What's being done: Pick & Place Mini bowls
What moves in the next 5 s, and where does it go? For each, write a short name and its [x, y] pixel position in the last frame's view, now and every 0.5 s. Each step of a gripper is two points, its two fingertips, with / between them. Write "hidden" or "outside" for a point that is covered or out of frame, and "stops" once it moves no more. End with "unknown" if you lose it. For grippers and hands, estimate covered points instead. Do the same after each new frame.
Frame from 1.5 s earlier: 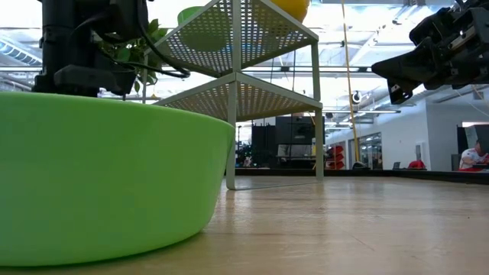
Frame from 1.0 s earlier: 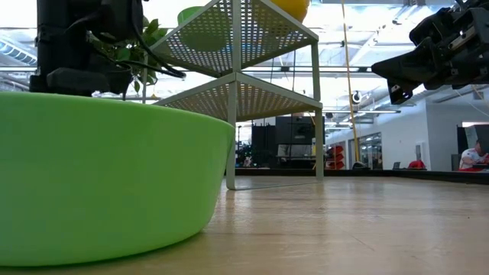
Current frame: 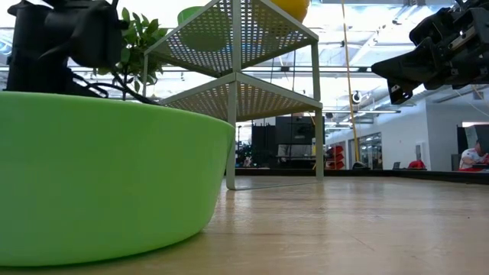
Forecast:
robot's left gripper: [23, 168]/[27, 172] [64, 174]/[67, 173] [61, 174]/[64, 173] [73, 164]/[77, 162] [87, 153]/[91, 151] [91, 152]/[94, 150] [91, 158]/[94, 157] [92, 158]/[94, 156] [79, 163]/[81, 163] [80, 163]/[82, 162] [75, 162]/[78, 160]

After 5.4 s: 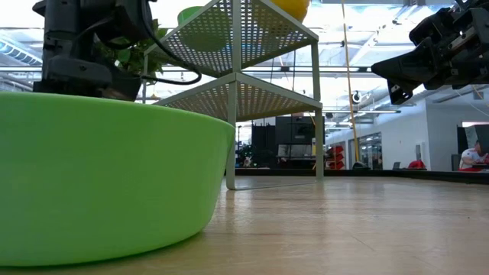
robot's left gripper: [69, 163]/[71, 162] [74, 163]/[77, 161] [72, 161]/[75, 159] [76, 161]/[79, 159] [78, 161]/[82, 160] [78, 161]/[81, 160] [78, 161]/[81, 160] [78, 161]/[81, 160] [80, 160]/[80, 160] [83, 151]/[83, 151] [123, 53]/[123, 52]

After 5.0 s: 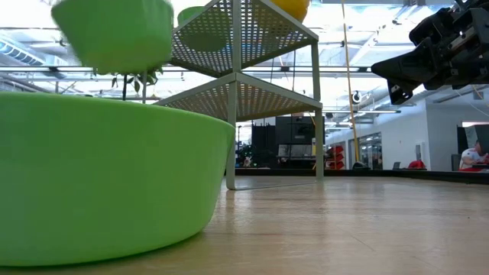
green mini bowl: [115, 30] hidden hidden hidden hidden hidden hidden hidden hidden [202, 7] [202, 12]
robot's left gripper: [123, 53]/[123, 52] outside outside outside [183, 20]/[183, 20] [178, 21]/[178, 21] [177, 23]/[181, 21] [194, 3]/[197, 0] [204, 13]/[205, 13] [209, 31]/[210, 30] [203, 8]/[204, 7]

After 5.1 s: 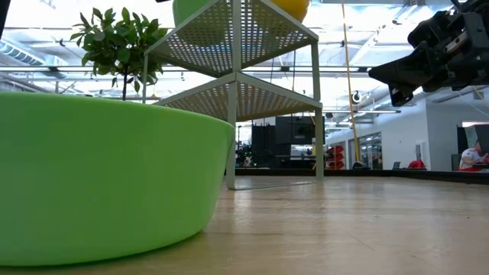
green mini bowl: [96, 177] [96, 177] [96, 177] [96, 177] [96, 177] [96, 177] [85, 162] [66, 163] [60, 170] [55, 170] [43, 170]
robot's left gripper: [203, 8]/[204, 7] outside outside outside [161, 59]/[150, 40] [138, 119]/[112, 102] [135, 156]/[117, 151] [93, 169]/[87, 174] [85, 163]/[84, 170] [97, 157]/[80, 163] [88, 159]/[81, 162]

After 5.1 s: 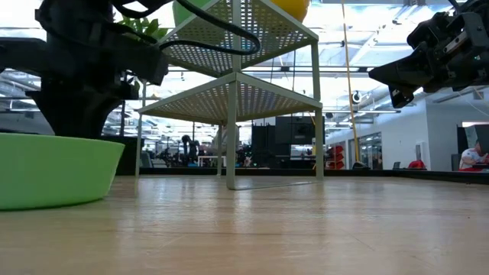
green mini bowl: [41, 170] [53, 143] [131, 14] hidden hidden hidden [205, 1] [208, 2] [205, 2] stops
green mini bowl: [201, 23] [201, 23] [201, 23] [201, 23] [201, 23] [201, 21] [202, 19] [205, 18] [202, 18] [202, 16] [200, 13]
robot's left gripper: [86, 160]/[82, 161] [94, 124]/[94, 124] outside outside outside [184, 10]/[184, 10] [183, 10]/[184, 10] [184, 8]/[186, 6] outside stops

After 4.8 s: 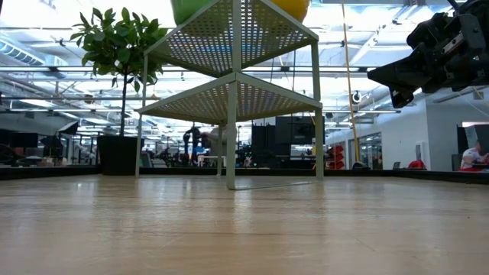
robot's left gripper: outside outside outside outside outside outside outside outside [101, 27]/[96, 24] [98, 30]/[92, 26] [98, 29]/[92, 26]
robot's right gripper: [374, 86]/[374, 86] [374, 86]/[374, 86] [374, 88]/[374, 88] [374, 87]/[374, 87] [374, 87]/[374, 87] [374, 87]/[374, 87] [374, 87]/[374, 87] [374, 81]/[374, 81] [378, 68]/[378, 68] [381, 72]/[381, 72] [382, 73]/[382, 73]

